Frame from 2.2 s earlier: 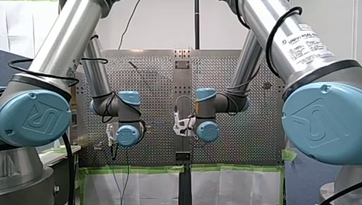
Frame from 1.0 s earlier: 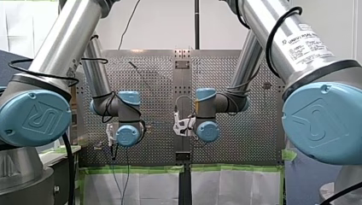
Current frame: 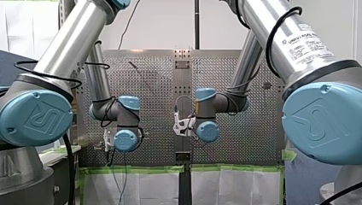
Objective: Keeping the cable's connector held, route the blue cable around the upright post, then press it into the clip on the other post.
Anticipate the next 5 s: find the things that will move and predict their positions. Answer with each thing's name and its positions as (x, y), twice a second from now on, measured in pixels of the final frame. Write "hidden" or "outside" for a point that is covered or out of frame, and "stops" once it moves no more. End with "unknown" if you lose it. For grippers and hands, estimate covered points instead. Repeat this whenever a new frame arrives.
blue cable: (126, 164) (125, 166) (124, 166) (124, 165) (121, 158) (120, 145) (119, 130) (118, 114) (117, 102) (117, 98) (114, 98)
robot's left gripper: (140, 132) (139, 136) (139, 136) (137, 135) (134, 123) (131, 110) (130, 92) (130, 70) (127, 52) (128, 48) (125, 40)
robot's right gripper: (194, 121) (194, 121) (194, 136) (196, 147) (188, 127) (180, 97) (185, 73) (184, 68) (180, 60) (176, 55) (174, 56)

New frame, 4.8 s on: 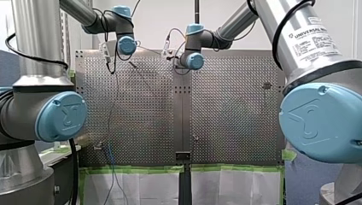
blue cable: (117, 97) (109, 100) (96, 103) (101, 110) (103, 116) (105, 122) (118, 126) (131, 130) (139, 127) (139, 125) (137, 122)
robot's left gripper: (127, 45) (122, 44) (116, 52) (122, 64) (124, 69) (126, 77) (129, 78) (131, 86) stops
robot's right gripper: (174, 55) (173, 57) (177, 59) (177, 65) (177, 72) (176, 85) (175, 99) (175, 109) (175, 125) (176, 143) (180, 159)

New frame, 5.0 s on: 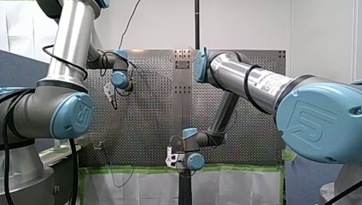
robot's right gripper: (180, 159) (182, 167) (186, 175) (193, 179) (199, 164) (206, 164) (215, 170) (224, 173) (225, 168) (218, 169) (215, 169)

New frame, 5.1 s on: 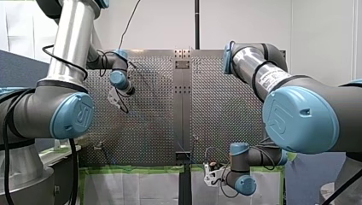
robot's left gripper: (132, 90) (132, 96) (127, 102) (124, 104) (123, 107) (122, 108) (121, 102) (121, 97) (120, 95) (117, 81) (117, 79)
robot's right gripper: (215, 169) (215, 169) (215, 169) (214, 169) (214, 169) (213, 169) (213, 170) (212, 170) (211, 169) (207, 169) (206, 170)

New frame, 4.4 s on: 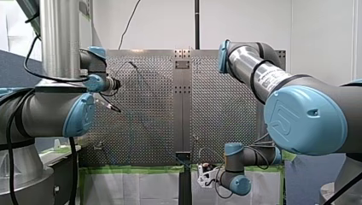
robot's left gripper: (118, 83) (117, 80) (114, 74) (111, 58) (119, 55) (126, 60) (132, 55) (131, 55) (130, 55) (128, 55) (127, 54)

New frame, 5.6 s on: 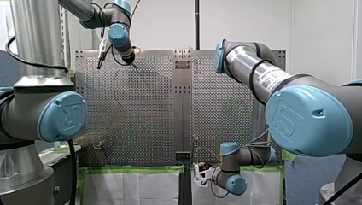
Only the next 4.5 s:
robot's left gripper: (132, 58) (144, 56) (149, 64) (147, 75) (144, 77) (143, 77) (141, 86) (141, 92) (140, 101) (138, 103)

